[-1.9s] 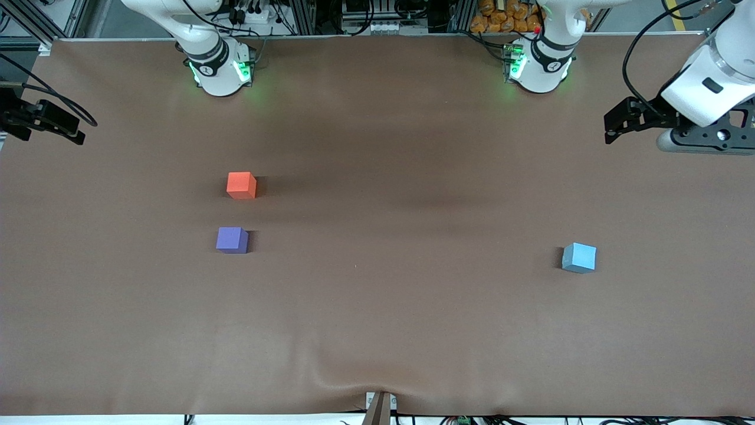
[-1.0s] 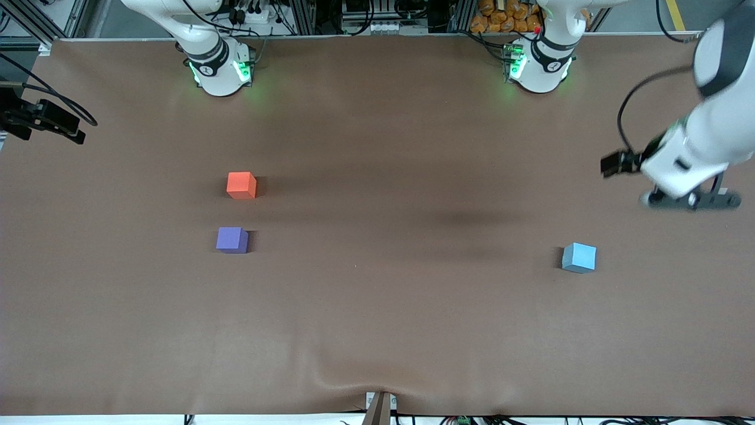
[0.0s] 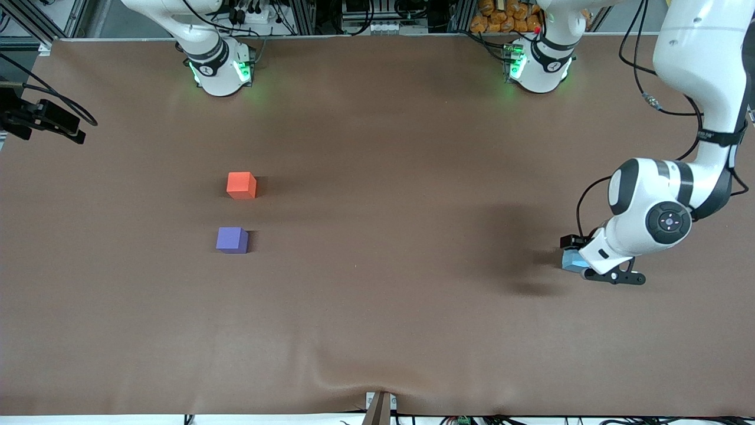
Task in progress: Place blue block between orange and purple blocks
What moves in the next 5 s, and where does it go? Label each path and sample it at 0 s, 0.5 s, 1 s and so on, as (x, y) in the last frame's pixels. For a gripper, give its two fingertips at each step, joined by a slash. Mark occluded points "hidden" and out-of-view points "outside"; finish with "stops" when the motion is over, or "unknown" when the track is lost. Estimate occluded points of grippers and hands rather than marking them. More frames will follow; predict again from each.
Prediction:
light blue block: (578, 257) (578, 257) (576, 260) (513, 252) hidden hidden hidden (372, 203) stops
robot's left gripper: (567, 247)/(602, 250) (561, 258)/(594, 260) (564, 261)/(584, 263) (508, 252)/(529, 254) (394, 212)/(413, 212) (359, 201)/(381, 202) (356, 214)/(390, 214) (461, 249)/(502, 243) (563, 225)/(609, 219) (609, 187)/(656, 184) (620, 155)/(668, 153)
robot's right gripper: (32, 136)/(82, 140) (32, 136)/(82, 140) (34, 134)/(83, 138) (35, 132)/(84, 136) (35, 132)/(84, 136) (38, 132)/(86, 136) (40, 132)/(88, 135) (74, 146)/(119, 145) (152, 165)/(191, 161) (261, 183)/(298, 187) (336, 199)/(369, 200)

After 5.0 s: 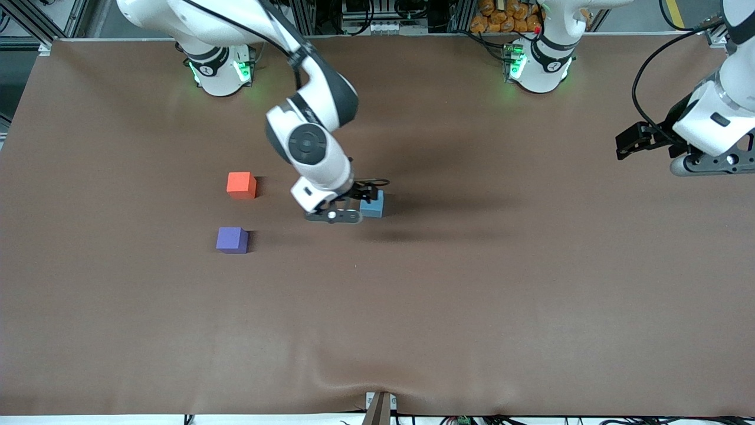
light blue block: (372, 203) (372, 203) (372, 203) (360, 205) (303, 209) (240, 209) (231, 210) (231, 210) (235, 210) stops
robot's left gripper: (620, 155)/(668, 153) (623, 144)/(672, 142) (634, 134)/(685, 137) (630, 141)/(681, 144) (629, 145)/(680, 148) stops
robot's right gripper: (335, 199)/(367, 200) (349, 203)/(380, 203) (358, 200)/(388, 201) (360, 201)/(377, 202) (284, 206)/(301, 207) (222, 208)/(238, 207) (211, 208)/(225, 208) (218, 207)/(233, 207) (224, 210)/(238, 209) (225, 210)/(240, 210) (198, 212)/(231, 210)

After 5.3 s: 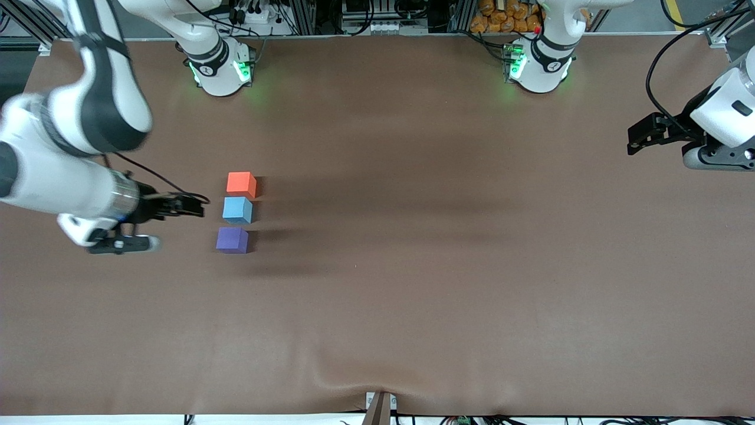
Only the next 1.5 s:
robot's right gripper: (163, 216)/(200, 213) (82, 171)/(129, 168) (46, 143)/(95, 144) (64, 132)/(112, 137)

